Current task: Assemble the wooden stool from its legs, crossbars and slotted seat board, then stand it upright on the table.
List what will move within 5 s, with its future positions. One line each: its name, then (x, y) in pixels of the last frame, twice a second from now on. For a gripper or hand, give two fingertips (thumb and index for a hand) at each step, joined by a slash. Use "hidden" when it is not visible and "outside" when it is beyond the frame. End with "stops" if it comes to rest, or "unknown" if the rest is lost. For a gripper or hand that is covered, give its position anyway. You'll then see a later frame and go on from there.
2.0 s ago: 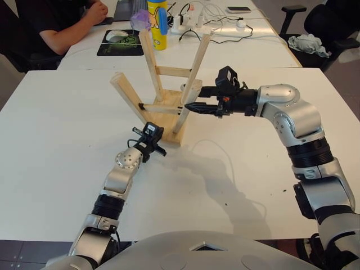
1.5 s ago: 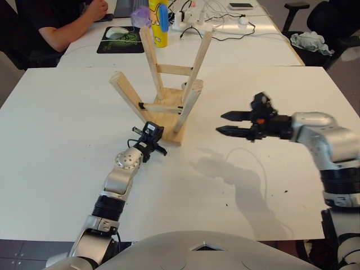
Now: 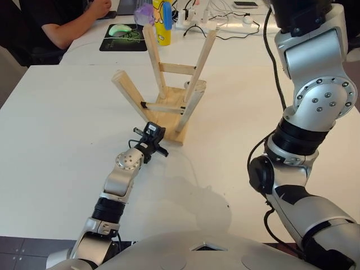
wooden stool: (167, 93) (166, 94) (165, 94) (164, 92) (173, 99) (187, 109) (186, 110) (186, 110) (187, 111) (189, 113) (193, 109)
left gripper: (163, 128)/(165, 129) (163, 128)/(165, 130) (162, 131)/(164, 133) (154, 142)/(155, 144) (146, 136)/(147, 137) (150, 134)/(151, 136) (150, 135)/(151, 137) (149, 139)/(150, 141) (149, 143)/(150, 145) (148, 146)/(149, 148) (145, 143)/(146, 145)
right gripper: outside outside (210, 48)/(212, 46) (188, 94)/(189, 92) (170, 113)/(171, 111) (169, 128)/(170, 126) (224, 145)/(224, 143) (230, 142)/(230, 140) (226, 140)/(227, 138) (227, 150)/(227, 147) (229, 154)/(229, 151)

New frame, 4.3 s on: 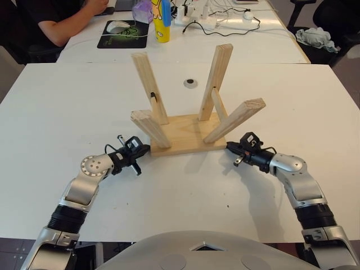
wooden stool: (187, 112) (191, 114) (190, 104) (188, 106) (189, 109) (190, 108) (193, 102) (198, 95) (200, 90) (200, 90) (196, 90)
left gripper: (149, 145)/(150, 147) (146, 146)/(147, 148) (143, 139)/(144, 142) (141, 132)/(142, 134) (142, 131)/(143, 133) (143, 136)/(145, 138) (148, 132)/(151, 133) (155, 125)/(157, 126) (163, 120)/(165, 121) (170, 120)/(172, 122) (174, 123)/(175, 125)
right gripper: (226, 146)/(227, 143) (227, 156)/(228, 153) (233, 146)/(234, 143) (237, 133)/(238, 131) (234, 132)/(235, 130) (227, 138)/(230, 136) (226, 138)/(229, 136) (227, 137)/(229, 135) (238, 121)/(240, 119) (252, 96)/(254, 94) (246, 88)/(248, 86)

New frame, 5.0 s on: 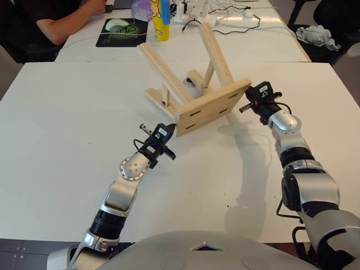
wooden stool: (196, 90) (190, 91) (187, 100) (184, 114) (183, 125) (183, 125) (184, 122) (182, 106) (185, 76) (181, 58) (181, 48)
left gripper: (174, 123)/(175, 125) (156, 119)/(158, 121) (143, 125)/(145, 126) (134, 136)/(137, 138) (129, 147)/(132, 149) (138, 155)/(140, 157) (139, 153)/(141, 155) (137, 138)/(139, 141) (132, 100)/(134, 102) (126, 77)/(129, 79) (125, 63)/(127, 65)
right gripper: (246, 88)/(248, 86) (236, 100)/(238, 97) (232, 117)/(234, 114) (232, 137)/(234, 136) (230, 155)/(232, 153) (223, 158)/(226, 155) (222, 156)/(226, 153) (225, 139)/(228, 135) (238, 97)/(240, 94) (231, 73)/(234, 71) (230, 71)/(233, 68)

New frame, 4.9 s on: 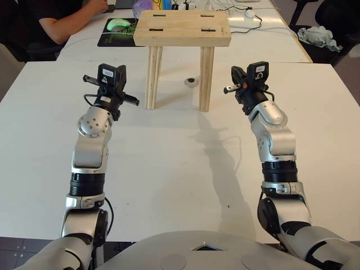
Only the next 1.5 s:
left gripper: (123, 65)/(125, 66) (131, 59)/(133, 60) (142, 58)/(144, 59) (155, 61)/(157, 62)
right gripper: (232, 68)/(235, 66) (226, 78)/(228, 75) (221, 81)/(224, 79) (218, 80)/(220, 78)
human hand: (103, 0)/(107, 3) (102, 0)/(106, 4) (109, 11)/(114, 12) (121, 28)/(128, 23)

